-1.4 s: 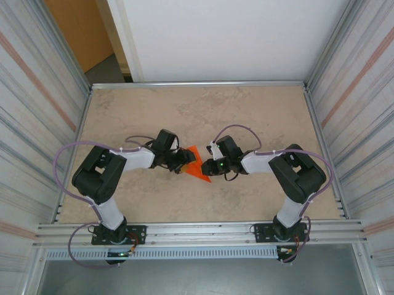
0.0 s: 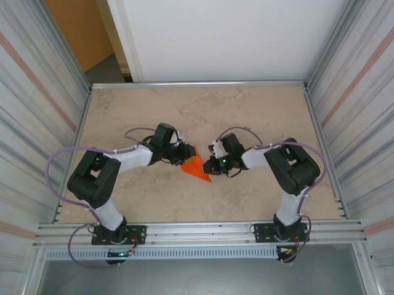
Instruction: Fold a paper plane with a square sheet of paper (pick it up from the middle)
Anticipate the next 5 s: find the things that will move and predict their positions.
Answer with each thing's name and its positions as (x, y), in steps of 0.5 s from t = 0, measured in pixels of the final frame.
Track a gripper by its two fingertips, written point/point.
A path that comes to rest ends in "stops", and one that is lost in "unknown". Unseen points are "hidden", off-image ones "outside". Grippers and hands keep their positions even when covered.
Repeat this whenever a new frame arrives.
robot's right gripper: (202, 171)/(202, 171) (202, 171)/(202, 171) (201, 171)/(203, 171) (203, 170)/(205, 171) (204, 173)/(207, 174) (206, 175)/(208, 175) (207, 176)/(208, 176) (208, 175)/(212, 175) (205, 174)/(210, 172) (204, 173)/(208, 171) (200, 171)/(203, 170)

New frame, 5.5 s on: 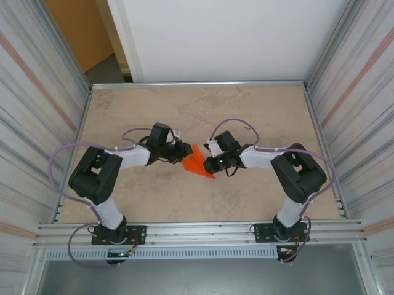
orange folded paper: (193, 162) (196, 164) (199, 166) stops
robot's left gripper: (193, 155)/(194, 153) (197, 162)/(198, 162) (196, 166)/(196, 165) (195, 168)/(195, 168) (196, 167)/(197, 166) (204, 163)/(205, 162) (207, 162)/(208, 162) stops
robot's right gripper: (204, 167)/(204, 167) (211, 173)/(211, 173) (209, 176)/(209, 176) (210, 177)/(210, 177) (210, 176)/(210, 176) (210, 175)/(210, 175) (210, 175)/(211, 175) (210, 173)/(214, 174) (212, 180)/(216, 180) stops

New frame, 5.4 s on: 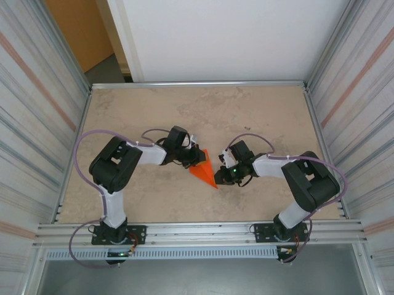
robot's right gripper: (214, 182)/(216, 182) (214, 182)/(216, 182) (214, 182)/(216, 182) (214, 182)/(216, 182) (214, 182)/(216, 182) (215, 174)/(221, 175) (207, 167)/(208, 167) (207, 170)/(208, 170) (208, 173)/(209, 173) (207, 174)/(208, 174) (208, 176)/(209, 176)

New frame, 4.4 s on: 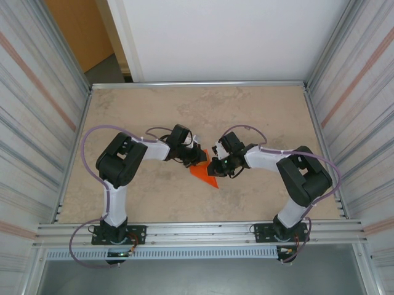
robot's right gripper: (207, 174)/(209, 174) (207, 176)/(208, 176) (208, 177)/(209, 177) (208, 177)/(209, 177) (209, 178)/(209, 178) (209, 177)/(209, 177) (212, 171)/(217, 171) (215, 180)/(218, 180) (216, 180)/(218, 181) (208, 169)/(209, 169) (209, 175)/(210, 175)

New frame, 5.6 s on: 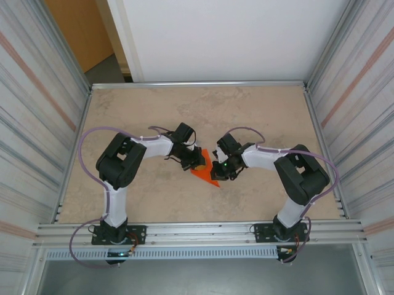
robot's left gripper: (205, 168)/(205, 168) (204, 168)/(204, 168) (204, 168)/(205, 168) (204, 168)/(205, 168) (205, 168)/(205, 168) (205, 168)/(205, 168) (205, 168)/(205, 168) (205, 167)/(205, 167) (203, 163)/(204, 162) (195, 152)/(196, 151) (186, 142)/(187, 142)
robot's right gripper: (212, 179)/(212, 179) (216, 184)/(216, 184) (217, 185)/(217, 185) (219, 183)/(221, 183) (211, 176)/(211, 176) (220, 188)/(220, 188) (214, 175)/(214, 175) stops

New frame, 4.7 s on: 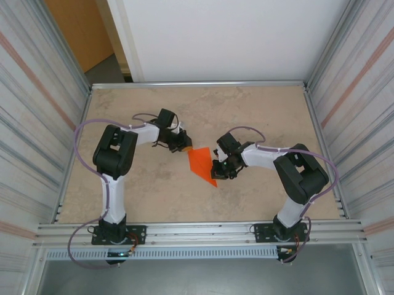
orange folded paper: (202, 165) (203, 166) (204, 166) (203, 158) (201, 145) (199, 132) (200, 127) (199, 126) (185, 128) (167, 136) (167, 146)
robot's left gripper: (191, 147)/(192, 147) (188, 142)/(190, 141) (183, 157)/(189, 152) (183, 156)/(189, 150) (187, 143)/(193, 138) (200, 135)/(203, 132) (203, 130)/(204, 129) (203, 132)/(203, 132) (189, 132)/(190, 132) (170, 144)/(171, 145) (174, 151)/(176, 153)
robot's right gripper: (213, 178)/(213, 178) (215, 178)/(215, 178) (212, 160)/(219, 161) (208, 161)/(209, 162) (209, 140)/(209, 140) (207, 126)/(207, 126) (208, 122)/(208, 122) (210, 123)/(213, 125) (228, 127)/(236, 130) (237, 133)/(245, 137) (241, 135)/(249, 140)

